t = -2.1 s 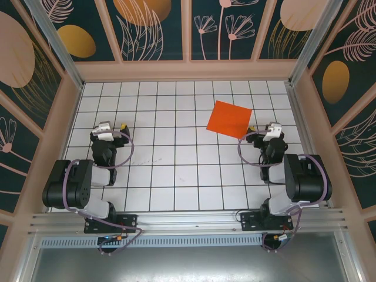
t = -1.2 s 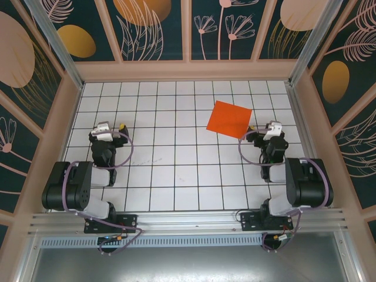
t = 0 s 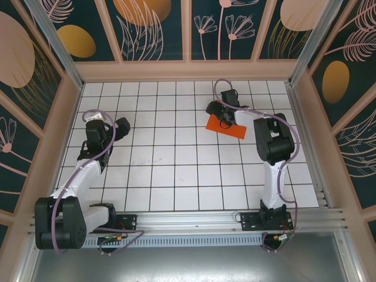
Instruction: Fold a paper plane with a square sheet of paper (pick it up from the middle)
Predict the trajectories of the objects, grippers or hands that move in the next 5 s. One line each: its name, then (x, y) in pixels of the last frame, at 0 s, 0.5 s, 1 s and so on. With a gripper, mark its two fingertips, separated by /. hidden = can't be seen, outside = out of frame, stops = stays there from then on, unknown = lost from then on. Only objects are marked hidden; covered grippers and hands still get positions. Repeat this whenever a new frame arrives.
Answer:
orange paper sheet: (229, 120) (221, 133) (211, 150) (213, 153) (213, 152) (214, 151) (197, 142) (186, 133) (184, 133) (183, 137) (187, 145)
robot's left gripper: (106, 130)/(123, 121) (107, 132)/(124, 123) (112, 134)/(128, 125) (136, 139)/(150, 130) (152, 144)/(165, 135) (154, 143)/(167, 134) (160, 140)/(169, 131) (169, 139)/(172, 131) (172, 134)/(173, 130) (173, 132)/(173, 132) (176, 138)/(176, 138)
robot's right gripper: (210, 110)/(222, 117) (201, 126)/(214, 132) (193, 145)/(211, 150) (205, 147)/(225, 149) (207, 149)/(225, 150) (210, 148)/(222, 149) (199, 138)/(203, 140) (192, 127)/(193, 130) (190, 127)/(191, 131) (188, 131)/(190, 135) (189, 142)/(195, 148)

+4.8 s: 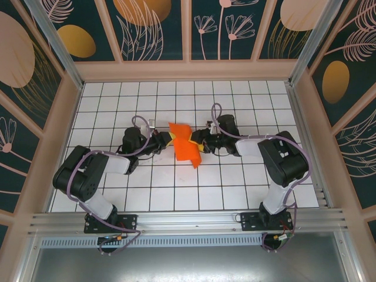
orange paper sheet: (185, 144) (191, 148) (194, 151) stops
robot's left gripper: (174, 137)/(175, 136) (182, 138)/(182, 138) (189, 143)/(189, 143) (185, 147)/(186, 147) (184, 148)/(187, 145) (170, 145)/(180, 137) (172, 144)/(181, 137) (175, 143)/(182, 137) (177, 143)/(183, 139) (184, 145)/(187, 142) (190, 146)/(191, 146)
robot's right gripper: (189, 140)/(193, 145) (194, 141)/(203, 147) (202, 139)/(211, 145) (199, 145)/(207, 149) (199, 147)/(205, 149) (200, 148)/(205, 150) stops

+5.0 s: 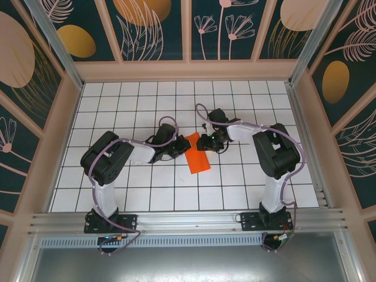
robot's right gripper: (199, 150)/(206, 151) (199, 148)/(206, 149) (202, 139)/(203, 139) (195, 145)/(195, 145) (196, 146)/(196, 146) (214, 148)/(215, 148) (198, 147)/(199, 147) (204, 153)/(204, 153) (210, 152)/(211, 153) (202, 157)/(202, 157) (213, 164)/(213, 164)

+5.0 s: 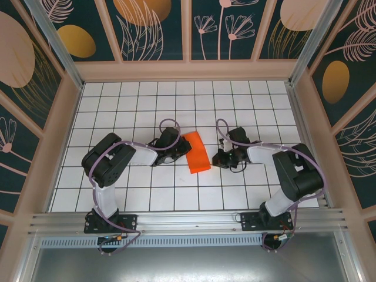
orange paper sheet: (196, 152) (196, 152) (196, 152) (196, 152) (196, 153) (196, 153) (196, 153) (196, 153) (196, 153) (194, 154) (186, 157)
robot's left gripper: (188, 148)/(189, 148) (188, 148)/(189, 148) (188, 148)/(189, 148) (188, 148)/(189, 148) (189, 148)/(189, 148) (188, 148)/(189, 148) (188, 149)/(188, 149) (188, 149)/(188, 149) (188, 149)/(188, 148) (187, 149)/(188, 149) (181, 151)/(181, 151)
robot's right gripper: (212, 164)/(213, 164) (201, 154)/(201, 154) (209, 166)/(209, 166) (208, 147)/(208, 147) (197, 140)/(197, 140) (200, 138)/(200, 138) (197, 137)/(197, 137) (201, 141)/(201, 141) (194, 135)/(195, 135) (198, 133)/(198, 133) (204, 126)/(204, 126)

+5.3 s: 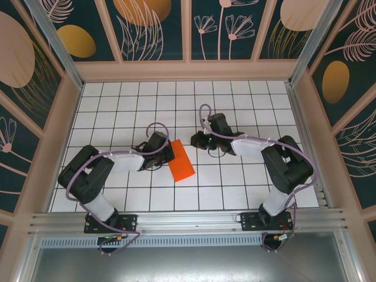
orange paper sheet: (178, 160) (177, 162) (176, 164) (175, 168) stops
robot's left gripper: (171, 155)/(172, 155) (177, 148)/(178, 148) (181, 145)/(181, 145) (180, 151)/(181, 151) (181, 153)/(181, 153) stops
robot's right gripper: (191, 142)/(191, 142) (187, 155)/(187, 155) (186, 165)/(187, 165) (185, 161)/(185, 161) (183, 164)/(183, 164) (183, 165)/(183, 165) (183, 166)/(183, 166) (187, 175)/(187, 175) (181, 167)/(181, 167) (182, 175)/(182, 175) (190, 184)/(190, 184)

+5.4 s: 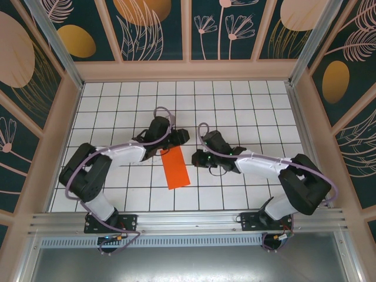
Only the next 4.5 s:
orange paper sheet: (175, 167) (177, 166) (183, 163) (186, 161) stops
robot's left gripper: (181, 138)/(188, 136) (152, 140)/(169, 134) (160, 148)/(173, 143) (186, 156)/(186, 156) (190, 159)/(190, 159) stops
robot's right gripper: (193, 161)/(193, 161) (177, 149)/(177, 149) (194, 145)/(194, 145) (195, 152)/(195, 152) (194, 155)/(194, 155) (194, 154)/(194, 154) (194, 149)/(195, 149) (198, 137)/(199, 137) (192, 142)/(192, 142) (197, 133)/(198, 133)

